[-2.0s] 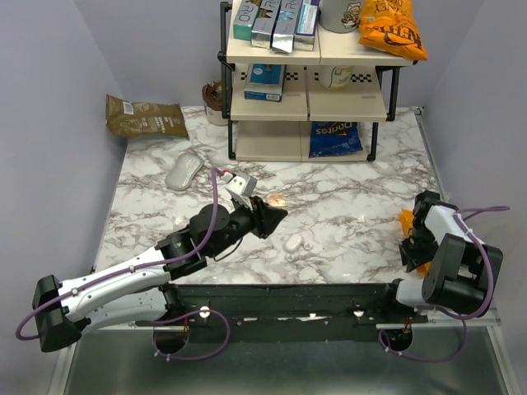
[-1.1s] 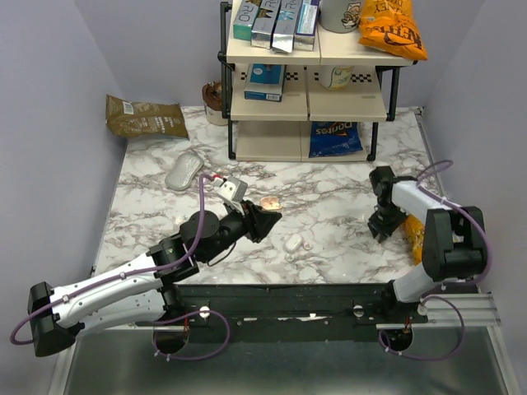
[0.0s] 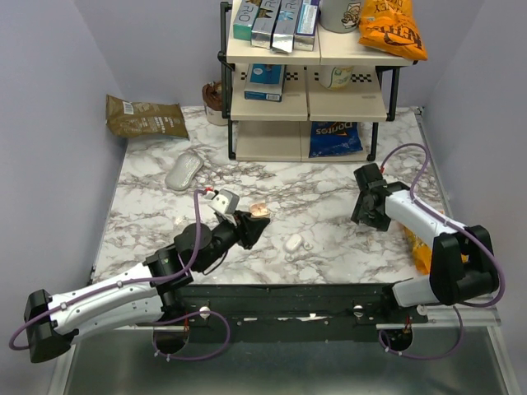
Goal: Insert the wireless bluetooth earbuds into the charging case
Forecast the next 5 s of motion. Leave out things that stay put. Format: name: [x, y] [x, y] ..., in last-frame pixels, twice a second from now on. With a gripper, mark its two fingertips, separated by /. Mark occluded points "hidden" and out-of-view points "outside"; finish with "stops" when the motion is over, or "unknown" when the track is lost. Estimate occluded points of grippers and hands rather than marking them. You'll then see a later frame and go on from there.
beige charging case: [259, 211] [261, 210] [263, 211] [263, 212] [265, 204] [272, 183] [290, 172] [299, 169] stops
beige earbud: [364, 238] [364, 238] [364, 238] [364, 238] hidden hidden [317, 151] [307, 151] hidden hidden hidden
robot's left gripper: [263, 215]/[269, 218] [265, 214]/[271, 218] [266, 217]/[272, 220] [267, 217]/[273, 220] [267, 216]/[272, 219] [275, 183]/[281, 187] [298, 174]/[303, 180] [306, 168]/[310, 175] stops
robot's right gripper: [360, 223]/[377, 229] [360, 234]/[377, 238] [362, 235]/[372, 237] [360, 237]/[364, 238] [350, 211]/[353, 212] [335, 161]/[338, 161] [314, 152]/[317, 150] [302, 155]/[305, 153] [297, 163]/[300, 161] stops

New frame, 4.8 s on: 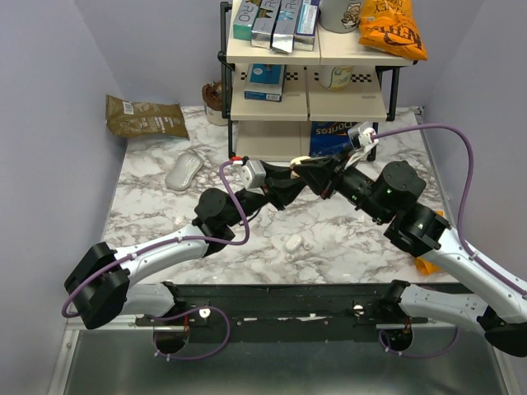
beige charging case: [301, 167] [301, 167] [301, 167] [295, 174] [292, 184] [293, 185] [293, 185] [284, 177] hidden hidden [265, 192]
beige earbud: hidden hidden [301, 171] [300, 177] [297, 186] [298, 188] hidden hidden hidden hidden hidden
robot's left gripper: [308, 168]/[313, 175] [308, 169]/[312, 175] [308, 168]/[312, 175] [301, 177]/[305, 184] [299, 186]/[302, 194] [301, 185]/[304, 193] [300, 184]/[304, 191] [288, 176]/[293, 181] [271, 193]/[275, 193] [273, 191]/[277, 189] [267, 192]/[274, 190]
robot's right gripper: [296, 165]/[299, 163] [294, 168]/[302, 162] [296, 165]/[306, 159] [328, 139]/[328, 139] [296, 159]/[296, 159] [296, 167]/[296, 167] [298, 174]/[298, 174] [315, 174]/[321, 172] [313, 195]/[327, 191] stops

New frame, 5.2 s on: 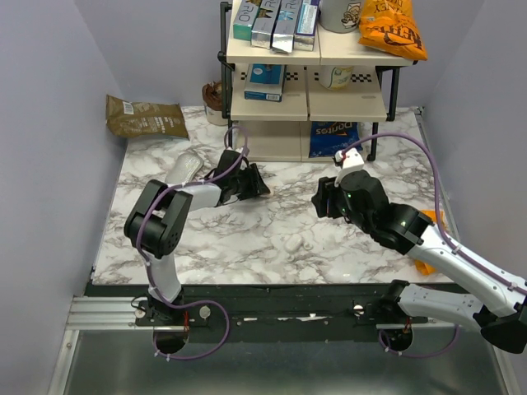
white charging case: [293, 243] [293, 243] [293, 243] [293, 243] hidden hidden hidden hidden hidden [291, 221] hidden
robot's left gripper: [259, 193]/[269, 190] [236, 187]/[262, 185] [253, 218]/[278, 217] [268, 220]/[290, 229] [282, 233]/[298, 250] [282, 236]/[296, 251] [288, 234]/[294, 243] [287, 211]/[295, 228] [282, 193]/[298, 213] [271, 203]/[296, 196] [278, 220]/[302, 209]
robot's right gripper: [313, 198]/[330, 194] [314, 200]/[340, 195] [317, 207]/[343, 202] [318, 216]/[343, 212] [321, 217]/[346, 214] [324, 219]/[349, 216] [326, 219]/[351, 215] [329, 218]/[355, 214] [332, 217]/[357, 212] [339, 211]/[364, 208] [342, 210]/[367, 207]

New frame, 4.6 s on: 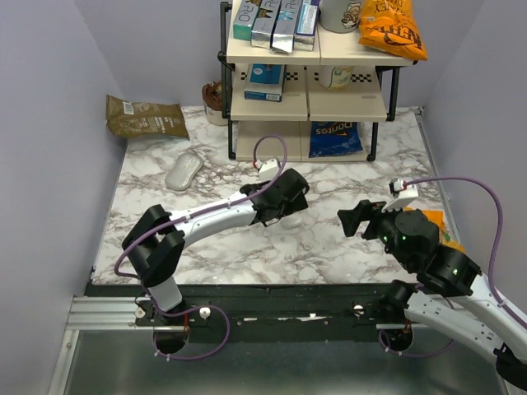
white charging case: [291, 221] hidden hidden hidden hidden hidden hidden hidden hidden hidden [284, 211]
robot's left gripper: [276, 210]/[300, 201] [280, 220]/[304, 210] [280, 225]/[304, 216] [278, 225]/[302, 218] [279, 225]/[303, 218] [279, 227]/[301, 221] [279, 228]/[299, 223] [277, 227]/[301, 222] [279, 226]/[298, 223] [274, 227]/[293, 226] [278, 205]/[296, 216]
robot's right gripper: [340, 210]/[366, 207] [342, 210]/[367, 207] [341, 211]/[367, 209] [341, 212]/[366, 210] [341, 213]/[366, 211] [342, 213]/[367, 211] [343, 213]/[368, 211] [343, 213]/[368, 211] [343, 213]/[368, 211] [343, 210]/[368, 208] [336, 194]/[363, 190]

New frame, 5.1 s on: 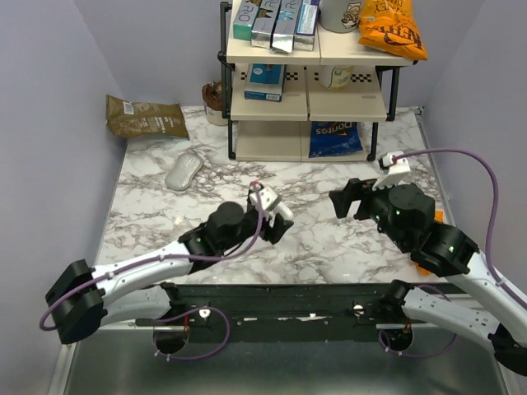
white charging case: [284, 211] [283, 214] [285, 214] [284, 213] [285, 212] [284, 212] [282, 211] [285, 209] [297, 201] [301, 200] [295, 206]
robot's left gripper: [279, 205]/[294, 221] [282, 203]/[291, 225] [285, 203]/[294, 225] [284, 202]/[295, 224] [282, 202]/[293, 224] [282, 201]/[293, 224] [280, 201]/[291, 223] [280, 198]/[292, 220] [273, 191]/[292, 216] [289, 196]/[294, 224] [297, 200]/[298, 227]
robot's right gripper: [332, 191]/[359, 187] [295, 205]/[317, 192] [286, 210]/[306, 198] [285, 210]/[305, 200] [292, 205]/[313, 196] [287, 207]/[301, 200] [289, 205]/[294, 203] [292, 204]/[292, 204] [301, 191]/[301, 191] [314, 191]/[314, 191] [302, 199]/[302, 199]

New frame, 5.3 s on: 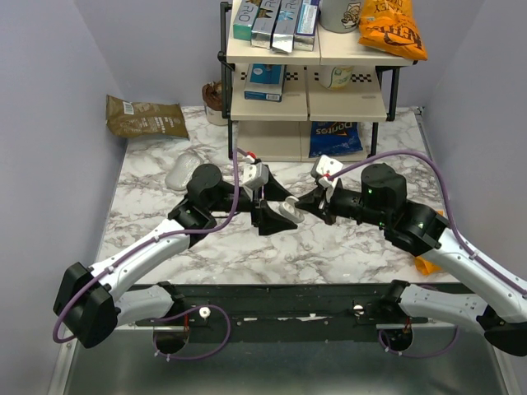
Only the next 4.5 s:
white charging case: [291, 210] [291, 210] [291, 210] [291, 208] [278, 206] [265, 204] [258, 203] [257, 205] [259, 207] [260, 208]
robot's left gripper: [298, 200]/[298, 225] [297, 204]/[297, 227] [298, 208]/[299, 221] [299, 212]/[299, 219] [291, 211]/[292, 218] [262, 203]/[266, 209] [261, 205]/[265, 210] [263, 207]/[267, 212] [265, 209]/[269, 215] [266, 210]/[270, 216]
robot's right gripper: [296, 201]/[296, 201] [297, 201]/[297, 201] [296, 201]/[296, 201] [296, 201]/[296, 201] [303, 192]/[322, 170] [312, 234]/[319, 232] [299, 249]/[310, 244] stops

